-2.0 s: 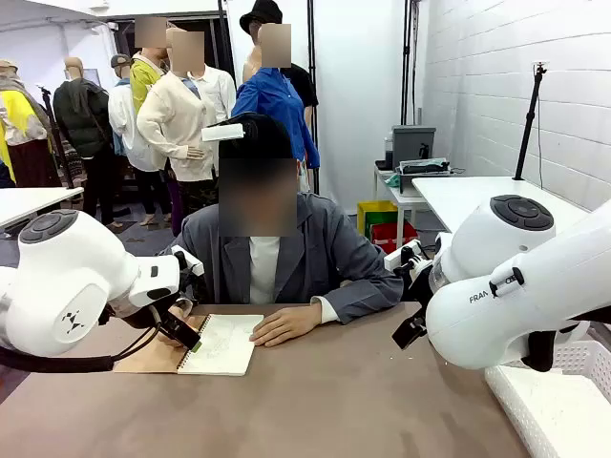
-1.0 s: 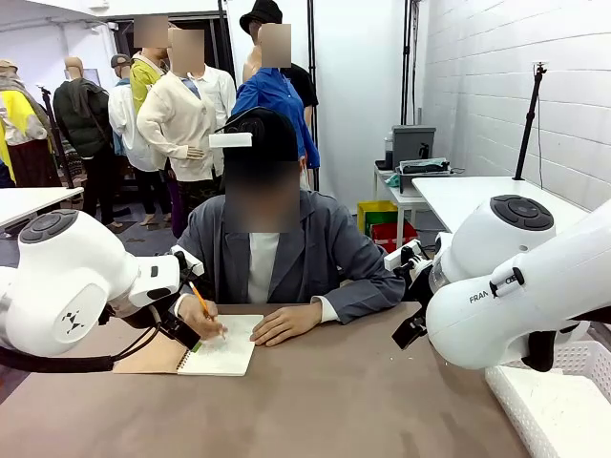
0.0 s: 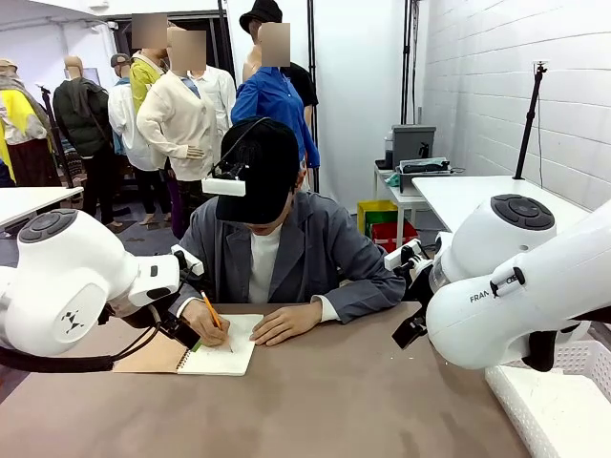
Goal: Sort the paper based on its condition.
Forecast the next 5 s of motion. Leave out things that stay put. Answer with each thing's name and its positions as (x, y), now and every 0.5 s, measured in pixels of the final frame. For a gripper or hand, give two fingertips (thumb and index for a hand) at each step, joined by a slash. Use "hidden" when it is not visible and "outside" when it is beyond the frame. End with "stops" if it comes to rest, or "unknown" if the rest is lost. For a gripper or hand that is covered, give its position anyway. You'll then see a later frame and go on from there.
robot's left gripper: (200, 349)/(171, 330) (200, 349)/(171, 330) (200, 350)/(172, 330) (199, 352)/(173, 333) (172, 330)/(153, 308) (146, 264)/(128, 247) (148, 248)/(126, 230) (145, 243)/(124, 225) (139, 243)/(120, 224) (123, 232)/(107, 213) (111, 225)/(95, 206)
robot's right gripper: (432, 324)/(399, 346) (432, 324)/(399, 346) (432, 324)/(399, 346) (407, 341)/(372, 358) (388, 299)/(357, 313) (385, 244)/(355, 255) (385, 238)/(354, 250) (386, 238)/(355, 250) (379, 243)/(346, 251) (379, 231)/(346, 237) (384, 227)/(351, 233)

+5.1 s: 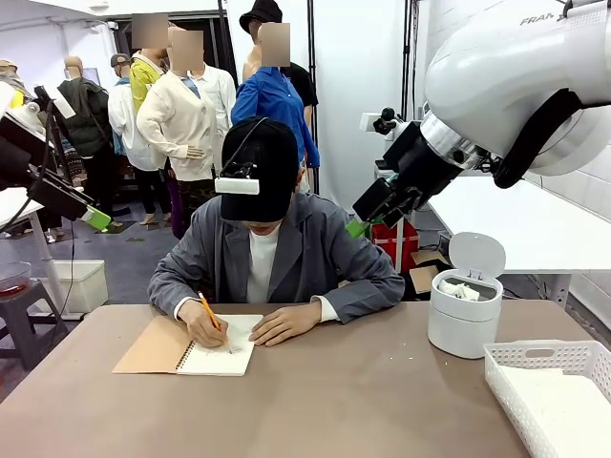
white notebook sheet: (222, 343) (222, 343) (222, 343) (222, 343) (222, 343) (221, 341) (222, 339) (223, 335) (227, 327) (234, 319) (240, 316)
orange pencil: (215, 322) (188, 321) (161, 320) (162, 324) (170, 330) (168, 337) (170, 336) (171, 338) (172, 338) (172, 338) (178, 330)
hand on the left: (225, 331)/(224, 343) (195, 329)/(191, 341) (165, 328)/(158, 340) (163, 335)/(158, 351) (169, 344)/(167, 365) (178, 352)/(175, 370) (178, 353)/(175, 371) (180, 352)/(177, 371) (181, 353)/(179, 371) (181, 353)/(178, 371) (188, 344)/(184, 359)
hand on the right: (254, 329)/(250, 340) (256, 328)/(251, 338) (257, 327)/(252, 337) (246, 333)/(238, 348) (231, 342)/(219, 362) (237, 340)/(227, 355) (242, 334)/(229, 343) (237, 343)/(238, 346) (242, 334)/(249, 336) (250, 320)/(256, 325) (260, 315)/(262, 323)

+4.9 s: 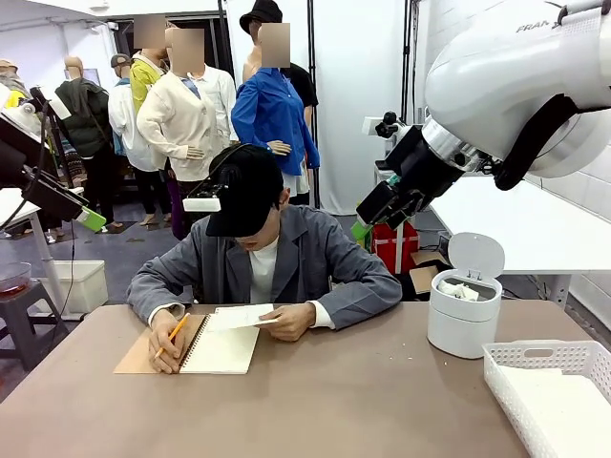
white notebook sheet: (241, 317) (239, 314) (284, 300) (322, 298) (333, 299) (333, 298) (334, 296) (334, 294) stops
orange pencil: (171, 337) (204, 302) (189, 299) (188, 302) (204, 307) (216, 311) stops
hand on the left: (180, 353)/(178, 370) (221, 306)/(209, 316) (200, 305)/(191, 311) (200, 311)/(195, 318) (215, 316)/(215, 325) (224, 318)/(225, 327) stops
hand on the right: (260, 318)/(262, 325) (263, 304)/(264, 316) (290, 300)/(292, 307) (316, 299)/(315, 307) (326, 297)/(323, 307) (326, 296)/(322, 306) (326, 295)/(321, 305) stops
robot's right gripper: (388, 228)/(355, 235) (388, 228)/(355, 235) (388, 228)/(355, 235) (388, 228)/(355, 235) (388, 228)/(355, 235) (388, 228)/(355, 235) (390, 236)/(357, 240) (390, 282)/(357, 270) (382, 294)/(350, 271) (376, 300)/(346, 269) (369, 296)/(346, 258)

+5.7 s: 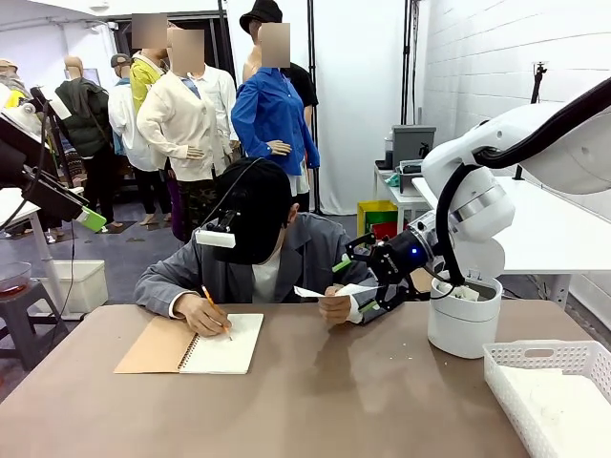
white notebook sheet: (335, 291) (337, 291) (338, 290) (338, 290) (338, 288) (363, 280) (400, 278) (453, 269) (508, 312) (534, 326) (538, 335)
robot's right gripper: (357, 312)/(333, 274) (355, 311)/(335, 279) (345, 303)/(338, 291) (342, 297)/(341, 297) (342, 293)/(341, 293) (350, 272)/(350, 272) (388, 259)/(388, 258) (443, 254)/(443, 253) (497, 303)/(497, 303) (524, 318)/(524, 318) (522, 321)/(522, 321)

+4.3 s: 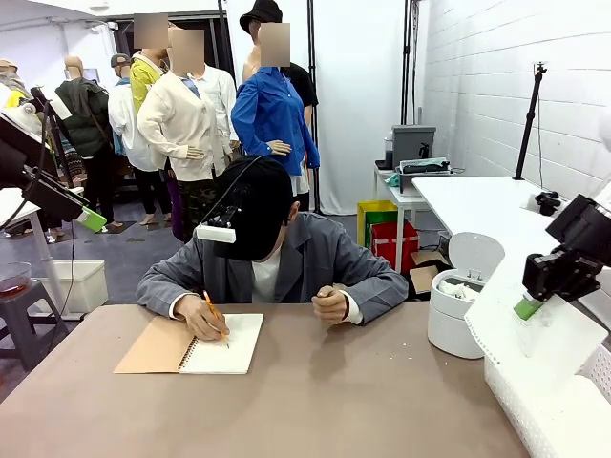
white notebook sheet: (536, 326) (531, 325) (548, 350) (564, 365) (578, 384) (568, 385) (569, 392) (571, 401) (571, 416) stops
orange pencil: (217, 319) (221, 317) (221, 315) (223, 312) (223, 311) (222, 310) (221, 310) (209, 314) (208, 302) stops
hand on the left: (225, 326)/(223, 337) (233, 325)/(229, 334) (234, 325)/(230, 333) (238, 321)/(233, 329) (238, 321)/(233, 329) (236, 320)/(232, 328) (234, 320)/(229, 328) (217, 323)/(214, 333) (220, 311)/(218, 320) stops
robot's right gripper: (521, 317)/(521, 317) (520, 317)/(520, 317) (531, 336)/(531, 336) (557, 352)/(556, 352) (580, 373)/(580, 373) (565, 383)/(565, 383) (575, 391)/(562, 386) outside/(580, 374) outside outside outside

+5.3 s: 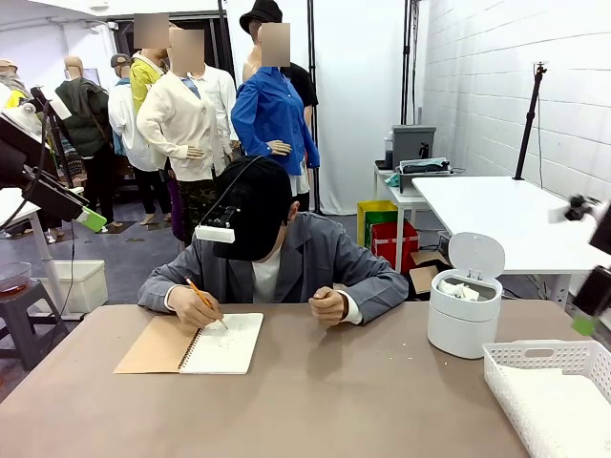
white notebook sheet: (223, 343) (223, 343) (223, 343) (223, 342) (222, 339) (222, 336) (228, 333) (243, 329) (258, 320) (267, 308) (263, 318)
spiral notebook with brown cover: (193, 343) (193, 343) (193, 343) (193, 343) (193, 343) (193, 343) (194, 346) (198, 351) (201, 355) (197, 352) (189, 345)
orange pencil: (207, 303) (193, 314) (179, 324) (171, 331) (173, 335) (174, 338) (175, 340) (175, 340) (176, 340) (182, 332) (188, 317)
hand on the left: (220, 312)/(217, 320) (203, 327)/(197, 338) (187, 342)/(176, 356) (178, 351)/(166, 366) (181, 349)/(169, 366) (183, 347)/(173, 366) (184, 346)/(175, 365) (184, 346)/(175, 365) (184, 345)/(174, 365) (187, 333)/(175, 354) (198, 315)/(182, 332)
hand on the right: (315, 295)/(309, 302) (290, 308)/(285, 319) (266, 322)/(261, 336) (249, 330)/(246, 345) (242, 330)/(245, 343) (236, 329)/(243, 341) (240, 325)/(250, 336) (259, 315)/(267, 325) (278, 304)/(284, 315) (286, 299)/(289, 313) (278, 304)/(286, 318)
robot's right gripper: outside/(583, 332) (519, 244)/(494, 267) (409, 208)/(388, 227) (358, 194)/(334, 206) (326, 187)/(301, 199) (324, 182)/(299, 193) (319, 184)/(295, 196) stops

